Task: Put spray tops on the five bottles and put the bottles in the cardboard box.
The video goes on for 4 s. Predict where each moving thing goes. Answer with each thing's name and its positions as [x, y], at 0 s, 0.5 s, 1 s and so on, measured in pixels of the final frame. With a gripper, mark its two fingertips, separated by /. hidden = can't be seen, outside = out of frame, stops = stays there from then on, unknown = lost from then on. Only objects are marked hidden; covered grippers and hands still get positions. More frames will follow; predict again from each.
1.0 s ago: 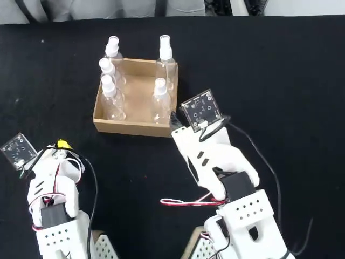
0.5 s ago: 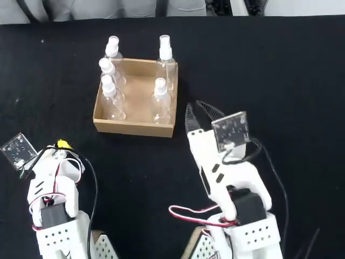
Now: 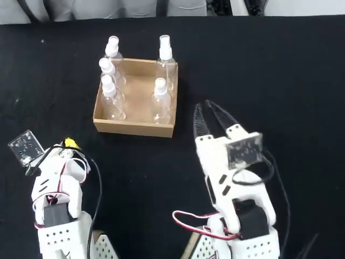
left gripper: [64, 141]/[68, 138] [66, 140]/[70, 137] [66, 140]/[70, 137] [65, 139]/[69, 136] [65, 139]/[69, 136] [65, 139]/[69, 136] [72, 158]/[76, 156] [73, 177]/[78, 175] [73, 180]/[78, 179]
right gripper: [198, 104]/[206, 100] [226, 96]/[235, 96] [248, 102]/[257, 102] [240, 117]/[249, 118] [229, 153]/[237, 154] [227, 180]/[235, 181] stops

